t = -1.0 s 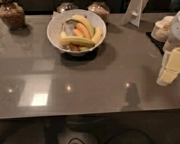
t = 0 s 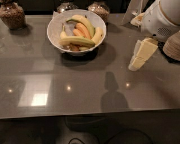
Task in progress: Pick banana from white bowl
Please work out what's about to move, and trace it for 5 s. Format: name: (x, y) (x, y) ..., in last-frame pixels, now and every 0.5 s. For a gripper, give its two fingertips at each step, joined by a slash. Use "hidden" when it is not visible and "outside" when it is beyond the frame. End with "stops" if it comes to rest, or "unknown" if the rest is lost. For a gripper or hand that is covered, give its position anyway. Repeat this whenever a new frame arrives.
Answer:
robot gripper: (132, 69)/(132, 22) (107, 56)/(109, 12) (93, 51)/(95, 9) (84, 50)/(87, 10) (78, 48)/(81, 14) (73, 46)/(75, 23) (71, 44)/(72, 30) (71, 45)/(72, 32) (73, 47)/(74, 35) (75, 46)/(76, 35) (77, 45)/(78, 34)

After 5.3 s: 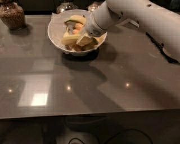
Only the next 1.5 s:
long yellow-green banana: (80, 40) (80, 36) (83, 33) (86, 32)
robot gripper: (78, 44)/(80, 33) (79, 40)/(81, 29) (83, 38)/(85, 26) (87, 37)/(90, 25)

